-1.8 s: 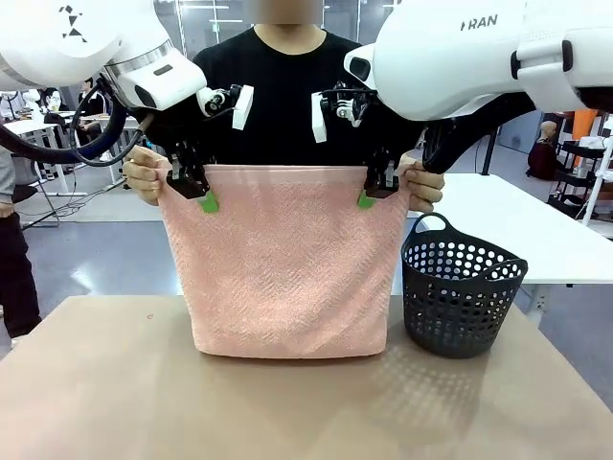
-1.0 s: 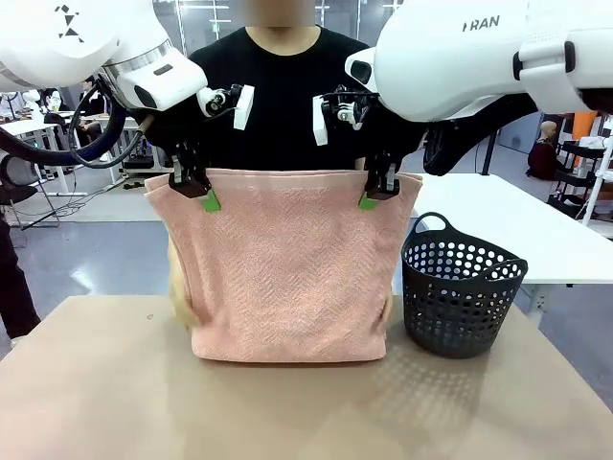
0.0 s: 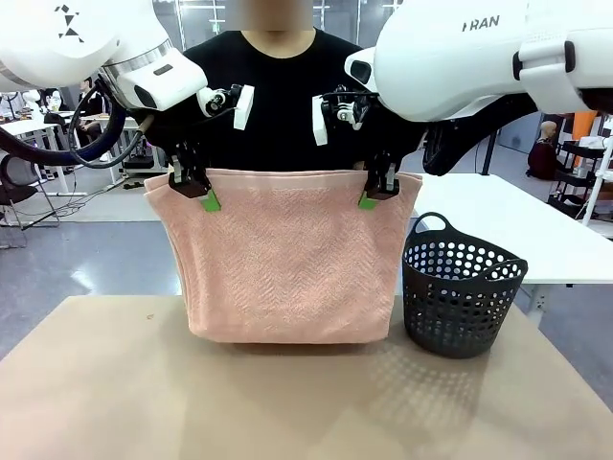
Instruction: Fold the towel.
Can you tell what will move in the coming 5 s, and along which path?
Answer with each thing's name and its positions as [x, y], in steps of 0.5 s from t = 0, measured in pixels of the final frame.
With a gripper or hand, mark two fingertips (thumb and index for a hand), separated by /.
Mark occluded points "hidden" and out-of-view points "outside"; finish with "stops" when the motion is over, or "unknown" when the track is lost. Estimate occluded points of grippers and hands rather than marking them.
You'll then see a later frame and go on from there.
pink towel: [285, 253] [284, 221] [282, 208] [282, 225] [282, 229] [288, 235] [289, 235] [283, 232] [279, 233] [283, 241] [274, 283]
hand on the left: outside outside [173, 149]/[163, 159] [169, 157]/[155, 165] [167, 164]/[148, 178] [170, 172]/[160, 185] [171, 172]/[168, 181] [168, 167]/[164, 172] [171, 158]/[160, 165] [170, 173]/[164, 192] [174, 218]/[171, 236]
hand on the right: outside outside [400, 152]/[408, 164] [405, 162]/[421, 177] [404, 166]/[410, 185] [402, 170]/[402, 188] [399, 170]/[397, 186] [396, 168]/[392, 183] [398, 168]/[394, 179] [401, 174]/[397, 191] [389, 219]/[385, 230]
robot's left gripper: [216, 208]/[216, 206] [216, 208]/[216, 206] [216, 208]/[216, 206] [216, 208]/[216, 206] [216, 208]/[216, 206] [214, 212]/[217, 202] [207, 217]/[217, 188] [199, 189]/[208, 155] [165, 125]/[162, 95] [85, 93]/[51, 73] [86, 95]/[52, 74]
robot's right gripper: [364, 205]/[364, 207] [364, 205]/[364, 207] [364, 205]/[364, 207] [364, 205]/[364, 207] [364, 205]/[364, 207] [364, 201]/[364, 211] [365, 185]/[367, 217] [371, 145]/[370, 184] [431, 89]/[417, 120] [503, 76]/[464, 97] [503, 72]/[464, 92]

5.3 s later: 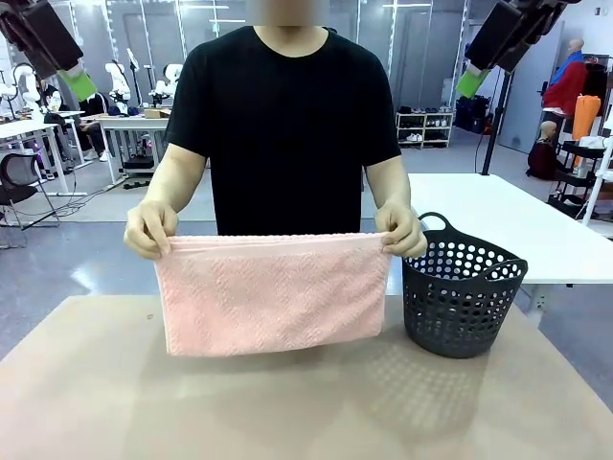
pink towel: [273, 293] [274, 311] [269, 320] [272, 332] [288, 333] [309, 332] [317, 332] [304, 354] [293, 386] [290, 391] [290, 391]
hand on the left: [171, 234]/[170, 252] [186, 248]/[188, 264] [178, 312]/[162, 333] [212, 322]/[189, 329] [265, 315]/[245, 325] [323, 305]/[309, 321] [322, 289]/[312, 304] [253, 278]/[248, 284] [223, 285]/[221, 290] [215, 294]/[210, 302] [223, 297]/[216, 308]
hand on the right: [384, 231]/[382, 241] [367, 242]/[366, 252] [356, 309]/[371, 333] [338, 309]/[359, 320] [338, 298]/[357, 314] [342, 285]/[358, 309] [336, 290]/[354, 313] [318, 329]/[345, 341] [315, 353]/[342, 366] [339, 308]/[355, 320] [354, 251]/[363, 257]

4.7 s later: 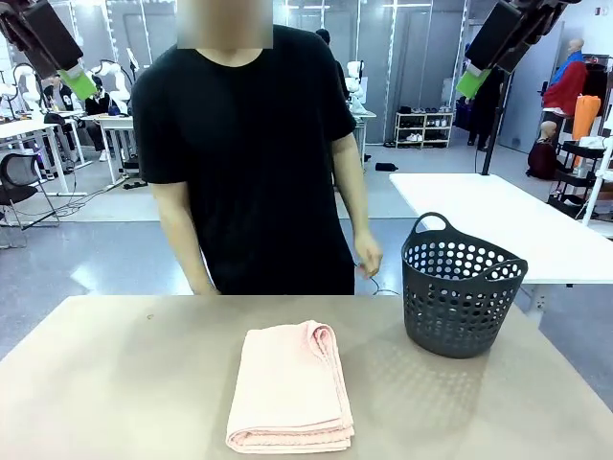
black perforated basket: [460, 290] [460, 290] [460, 290] [465, 265] [480, 204] [461, 175] [474, 186] [482, 186] stops
hand on the left: [217, 297]/[210, 308] [227, 297]/[219, 309] [256, 296]/[248, 307] [303, 291]/[295, 298] [360, 291]/[352, 301] [394, 285]/[384, 293] [401, 266]/[392, 277] [408, 260]/[398, 269] [416, 257]/[406, 265] [420, 255]/[410, 264] [419, 252]/[410, 260]
hand on the right: [361, 269]/[370, 276] [349, 239]/[359, 244] [431, 222]/[451, 221] [442, 230]/[451, 225] [425, 200]/[437, 190] [424, 176]/[431, 168] [445, 166]/[443, 176] [453, 158]/[449, 173] outside outside outside
robot's left gripper: [86, 95]/[52, 74] [86, 95]/[52, 74] [110, 147]/[79, 136] [138, 236]/[111, 237] [172, 295]/[148, 304] [190, 327]/[168, 340] [195, 335]/[172, 348] [194, 334]/[172, 347] [208, 356]/[186, 372] [231, 360]/[209, 382] [252, 359]/[229, 382]

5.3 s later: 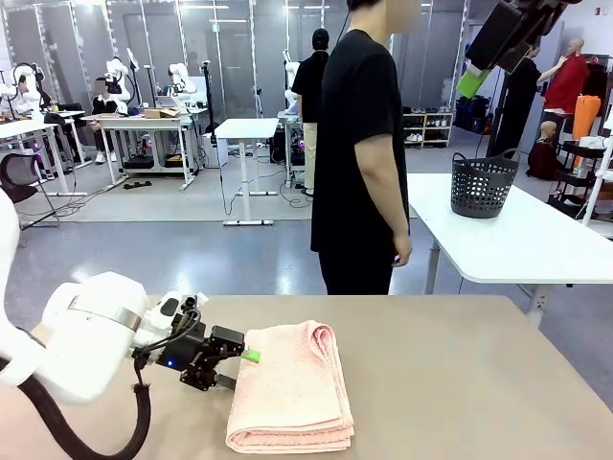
pink towel: [290, 391] [290, 391] [292, 390] [294, 389] [285, 391] [276, 392] [171, 377] [100, 378] [81, 382] stops
hand on the left: [409, 257]/[400, 265] [369, 285]/[359, 293] [325, 275]/[316, 282] [358, 254]/[350, 262] [365, 263]/[357, 270] [373, 271]/[364, 279] [366, 259]/[357, 267] [376, 246]/[368, 255] stops
robot's left gripper: [259, 360]/[237, 384] [265, 362]/[253, 377] [264, 364]/[255, 374] [265, 363]/[263, 367] [266, 363]/[263, 366] [255, 362]/[252, 365] [159, 344]/[156, 346] [76, 347]/[73, 350] [58, 352]/[42, 363] [47, 346]/[26, 356] [42, 342]/[15, 351]

